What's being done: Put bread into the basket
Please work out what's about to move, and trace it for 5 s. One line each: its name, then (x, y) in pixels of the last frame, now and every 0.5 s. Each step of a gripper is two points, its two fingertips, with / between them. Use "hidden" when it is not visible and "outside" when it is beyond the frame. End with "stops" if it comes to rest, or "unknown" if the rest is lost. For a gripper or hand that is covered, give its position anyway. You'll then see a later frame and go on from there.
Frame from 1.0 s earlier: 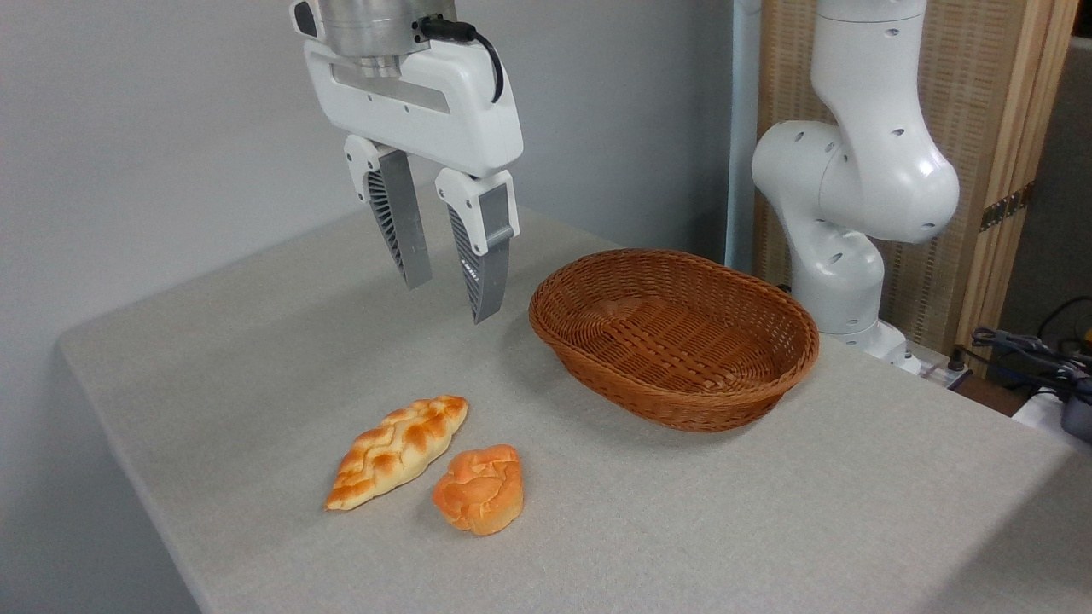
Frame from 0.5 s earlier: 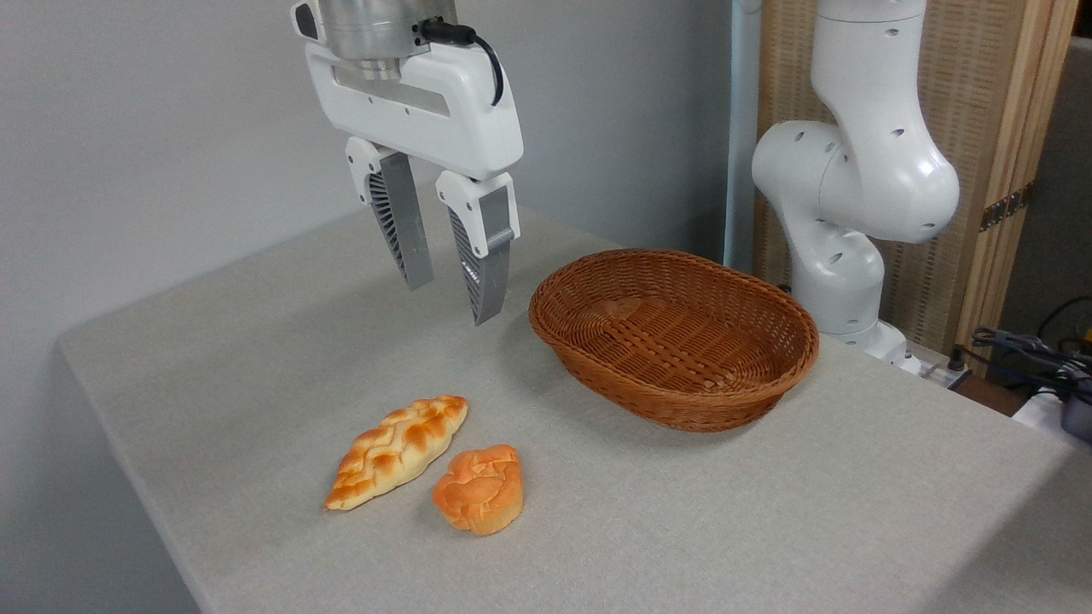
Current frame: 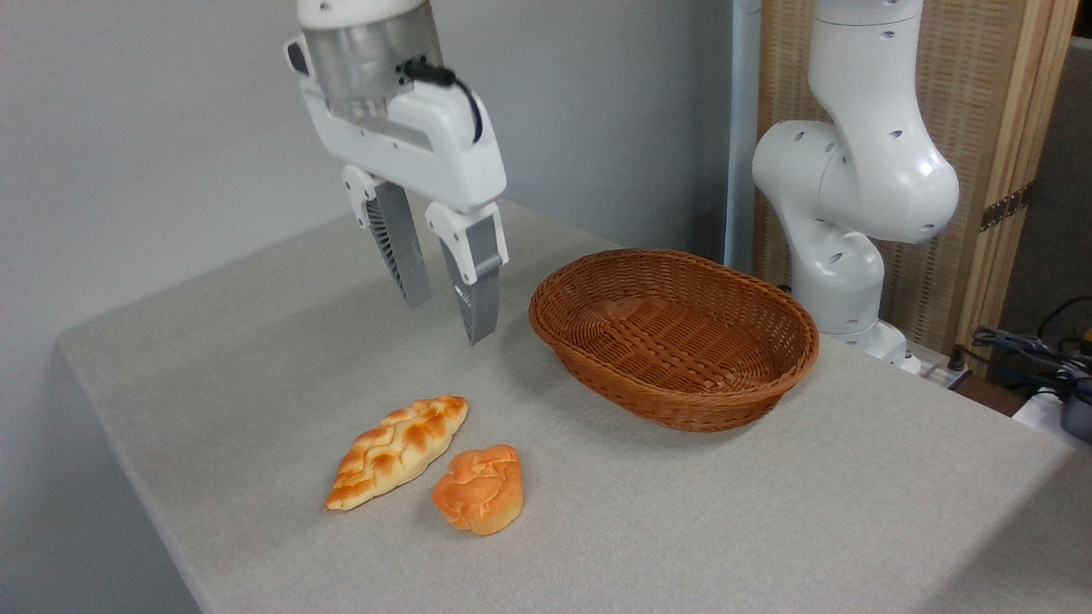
long braided bread loaf: (398, 450) (397, 450) (396, 451) (396, 452) (398, 452) (404, 445) (421, 400) (439, 356) (465, 321) (529, 321) (594, 322)
white gripper with grey fingers: (420, 304)/(481, 339) (394, 368)/(439, 405) (392, 415)/(433, 444) (393, 419)/(434, 450) (401, 426)/(442, 457) (416, 420)/(460, 452) (433, 374)/(472, 402) (450, 327)/(485, 352) (475, 288)/(507, 310) (531, 280)/(566, 300) (587, 273)/(626, 289)

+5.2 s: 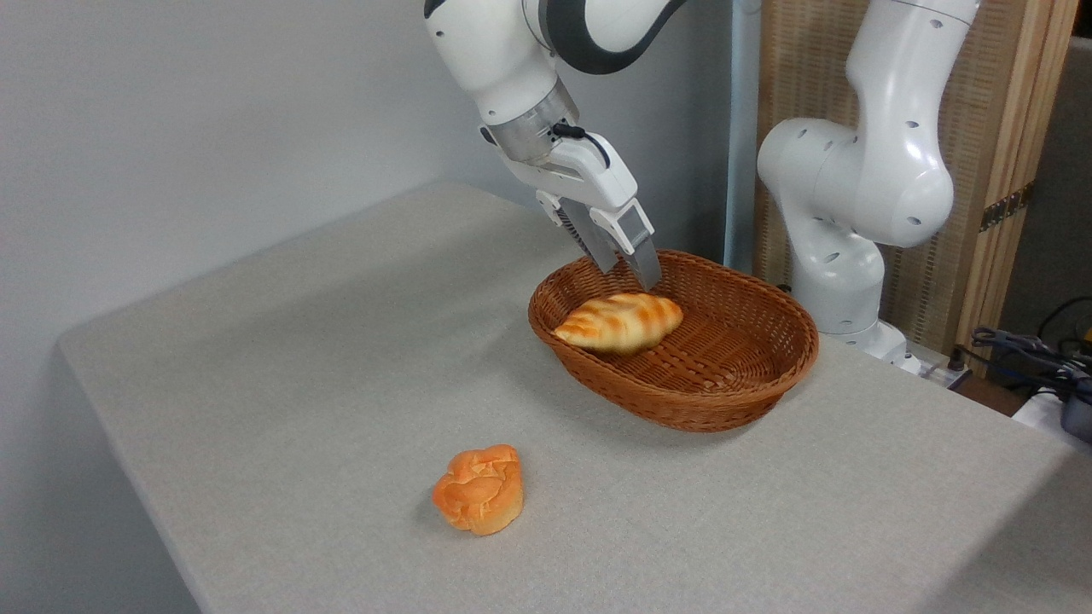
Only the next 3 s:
white gripper with grey fingers: (609, 269)/(650, 285) (538, 248)/(587, 270) (460, 239)/(516, 269) (381, 278)/(441, 315) (405, 285)/(465, 319) (411, 287)/(468, 321) (415, 288)/(471, 322)

